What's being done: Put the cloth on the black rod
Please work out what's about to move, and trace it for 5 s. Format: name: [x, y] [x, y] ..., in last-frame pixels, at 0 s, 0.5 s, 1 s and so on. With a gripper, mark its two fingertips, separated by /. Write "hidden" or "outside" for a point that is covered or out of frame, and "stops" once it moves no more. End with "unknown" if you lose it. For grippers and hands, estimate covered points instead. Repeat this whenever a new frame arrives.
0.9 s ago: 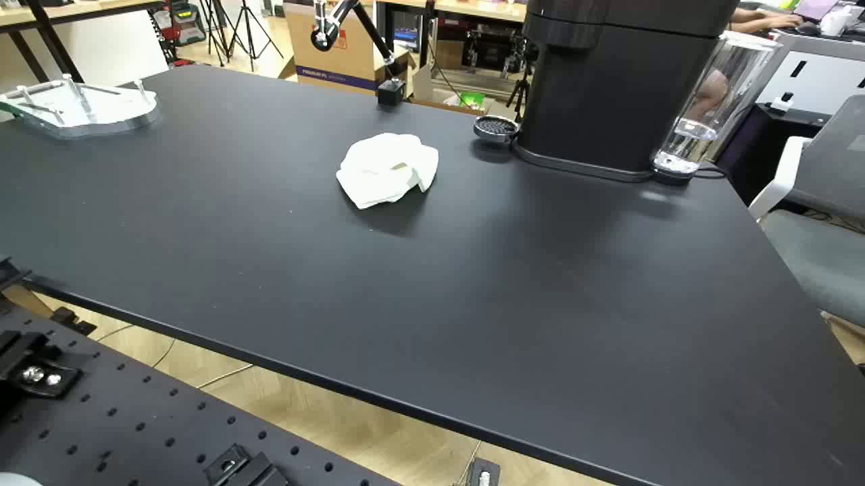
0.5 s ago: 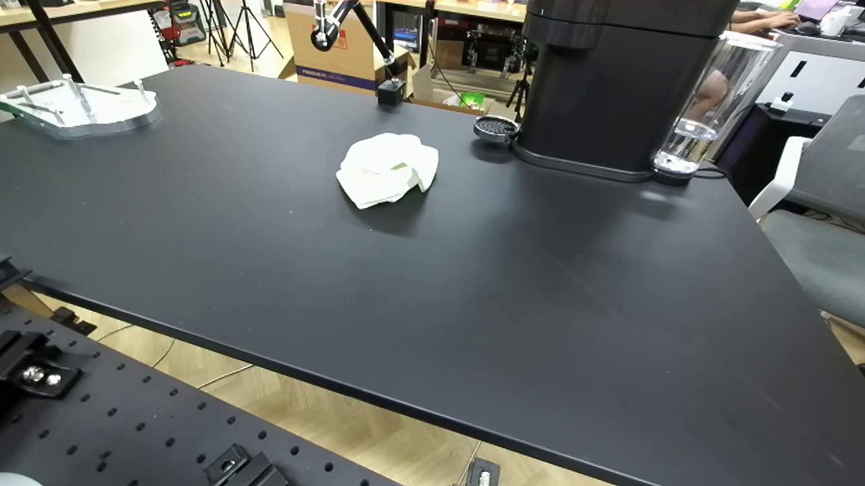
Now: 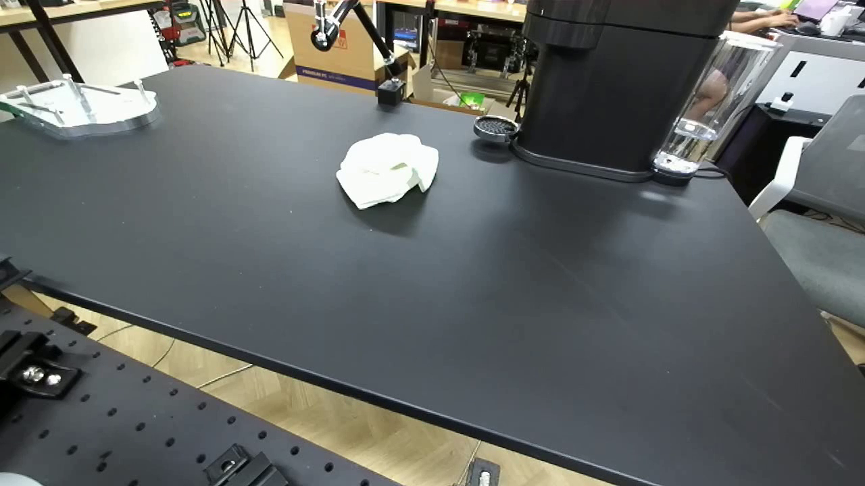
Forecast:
white cloth: [387, 169] [387, 169] [387, 169] [387, 169] [387, 169] [387, 169] [387, 169] [387, 169] [387, 170] [384, 166] [383, 119]
gripper: outside outside [441, 38]/[375, 54] [446, 102]/[389, 117] [436, 138]/[380, 151] [441, 156]/[384, 170] [434, 155]/[377, 168] [421, 166]/[389, 173] [406, 172]/[404, 172] [397, 156]/[396, 157] [385, 57]/[384, 57]

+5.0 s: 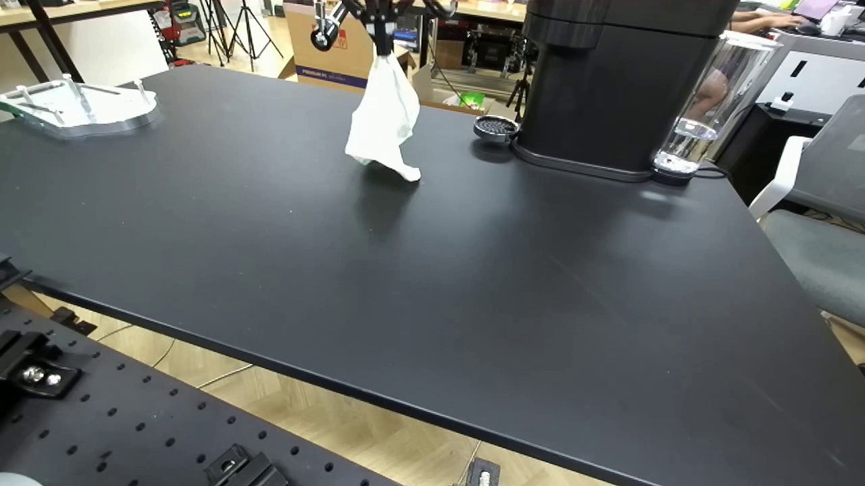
white cloth: [383, 119] [362, 84] [341, 49] [325, 23] [326, 33] [328, 42] [329, 41] [328, 29] stops
gripper: [385, 57]/[384, 57] outside outside outside outside outside outside outside outside outside outside

